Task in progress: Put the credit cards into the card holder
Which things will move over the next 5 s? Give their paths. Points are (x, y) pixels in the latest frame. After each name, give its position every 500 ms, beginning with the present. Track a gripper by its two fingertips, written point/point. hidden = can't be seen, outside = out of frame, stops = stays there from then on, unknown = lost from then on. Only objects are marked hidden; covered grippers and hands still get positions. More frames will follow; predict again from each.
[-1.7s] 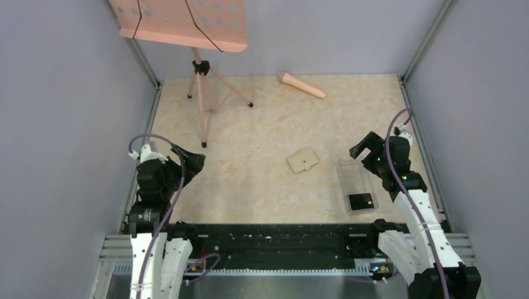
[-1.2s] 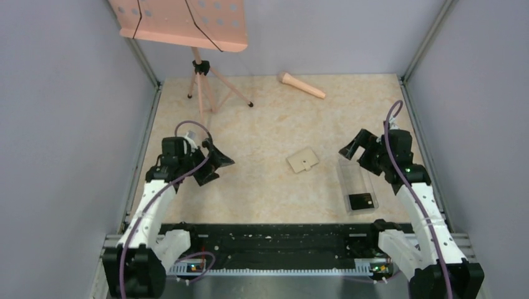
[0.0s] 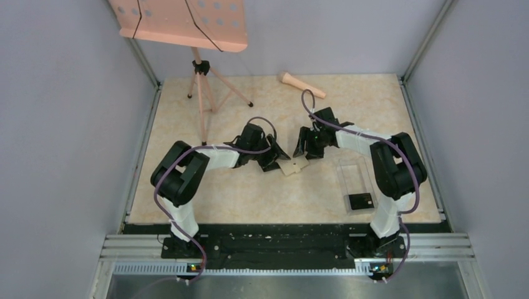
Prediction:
beige card holder with blue lining: (293, 163) (288, 170) (283, 177) (277, 179) (276, 181) (275, 182) (277, 174) (280, 167) stops
robot's left gripper: (280, 166)/(289, 158) (261, 168)/(275, 161) (251, 189)/(266, 181) (259, 192)/(270, 183) (257, 187)/(268, 179) (265, 186)/(270, 183) (262, 178)/(270, 173) (255, 175)/(269, 168) (269, 174)/(273, 169) (269, 175)/(276, 169) (275, 168)/(275, 168)
robot's right gripper: (294, 156)/(305, 159) (288, 184)/(296, 187) (287, 171)/(301, 175) (283, 180)/(291, 184) (281, 179)/(293, 185) (274, 176)/(280, 182) (276, 176)/(276, 176) (280, 171)/(281, 172) (281, 172)/(281, 172) (279, 168)/(279, 169) (278, 165)/(280, 168)

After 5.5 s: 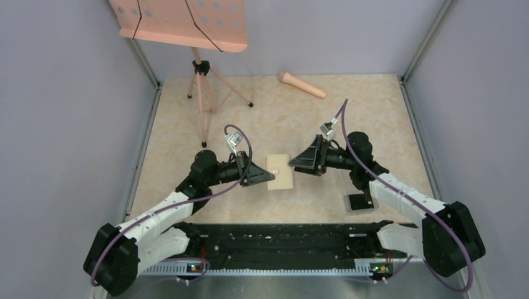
beige card holder with blue lining: (279, 172) (279, 175) (279, 179) (279, 180) (284, 181) (286, 184) (289, 185) (286, 188) stops
robot's left gripper: (274, 176)/(274, 176) (275, 181)/(275, 181) (273, 183)/(273, 183) (272, 184)/(273, 184) (262, 176)/(278, 176) (267, 180)/(286, 184) (275, 182)/(283, 184) (266, 185)/(273, 186) (256, 186)/(270, 187) (270, 181)/(284, 183) (278, 184)/(288, 186)
robot's right gripper: (289, 162)/(294, 167) (281, 169)/(282, 170) (281, 169)/(282, 171) (281, 169)/(281, 169) (285, 168)/(285, 169) (288, 175)/(288, 175) (289, 176)/(289, 176) (290, 178)/(290, 179) stops

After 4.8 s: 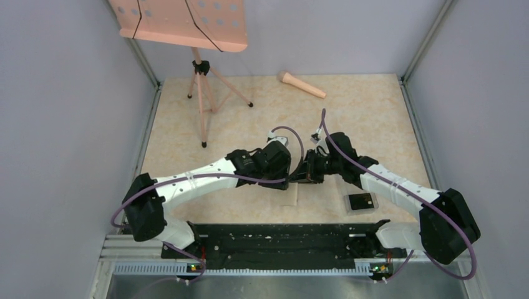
robot's left gripper: (275, 183)/(287, 185) (282, 185)/(287, 186) (285, 187)/(286, 187) (267, 197)/(268, 197) (261, 191)/(276, 191) (270, 190)/(276, 189) (267, 185)/(268, 185) (264, 185)/(270, 184) (260, 183)/(270, 181) (259, 179)/(266, 178) (263, 183)/(265, 183)

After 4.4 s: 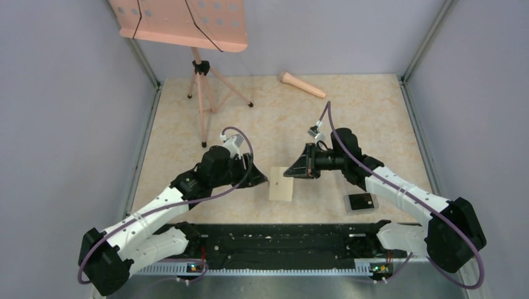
beige card holder with blue lining: (281, 184) (281, 185) (281, 185) (281, 184) (270, 178) (265, 179) (277, 191) (272, 193) (263, 190) (259, 188) (265, 184)
robot's left gripper: (259, 179)/(266, 178) (263, 183)/(266, 183) (262, 181)/(267, 181) (264, 183)/(268, 182) (263, 182)/(263, 182) (262, 163)/(262, 163) (266, 179)/(266, 179) (266, 183)/(266, 183) (262, 182)/(262, 182) (260, 177)/(260, 177) (264, 173)/(264, 173)
robot's right gripper: (285, 174)/(285, 174) (284, 173)/(284, 173) (285, 175)/(285, 175) (284, 174)/(284, 174) (283, 173)/(286, 175) (283, 167)/(292, 165) (283, 165)/(289, 155) (275, 165)/(274, 151) (266, 181)/(262, 171) (268, 191)/(266, 182) (263, 189)/(268, 175)

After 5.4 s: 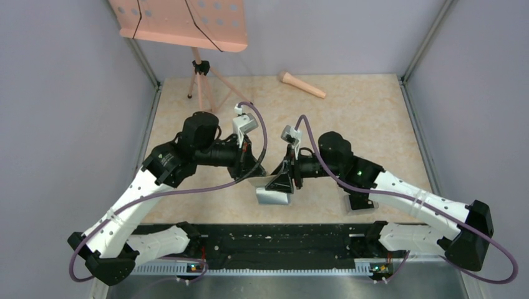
beige card holder with blue lining: (270, 189) (271, 196) (283, 179) (284, 176) (284, 177) (284, 176) (284, 177) (284, 178) (285, 181) (284, 180) (279, 186)
robot's left gripper: (265, 171)/(265, 171) (267, 172)/(267, 172) (250, 167)/(264, 173) (251, 176)/(265, 177) (258, 176)/(269, 177) (251, 179)/(264, 180) (258, 180)/(268, 182) (262, 178)/(271, 180) (271, 177)/(280, 180) (279, 180)/(279, 180) (273, 179)/(273, 179)
robot's right gripper: (265, 186)/(268, 178) (266, 183)/(266, 182) (282, 168)/(282, 168) (284, 165)/(284, 165) (284, 167)/(284, 167) (284, 165)/(284, 165) (284, 166)/(284, 166) (284, 167)/(284, 167) (284, 171)/(284, 171) (283, 168)/(283, 168) (284, 170)/(291, 167)

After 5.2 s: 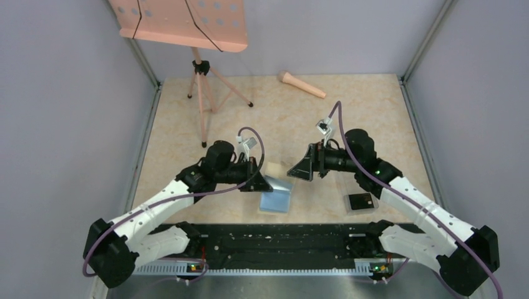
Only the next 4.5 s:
beige card holder with blue lining: (276, 189) (277, 195) (277, 200) (274, 204) (271, 209) (271, 211) (271, 212) (275, 202) (277, 193) (273, 193)
robot's left gripper: (272, 189)/(272, 189) (274, 194)/(274, 194) (274, 196)/(274, 196) (271, 200)/(271, 200) (268, 204)/(268, 204) (268, 207)/(268, 207) (268, 206)/(268, 206) (268, 205)/(272, 205) (268, 207)/(268, 207) (264, 205)/(264, 205)
robot's right gripper: (288, 171)/(299, 166) (283, 188)/(293, 179) (281, 186)/(281, 186) (287, 178)/(287, 178) (283, 184)/(293, 176) (277, 192)/(282, 183) (273, 203)/(276, 198) (275, 195)/(276, 195) (279, 186)/(282, 184) (278, 187)/(287, 181)

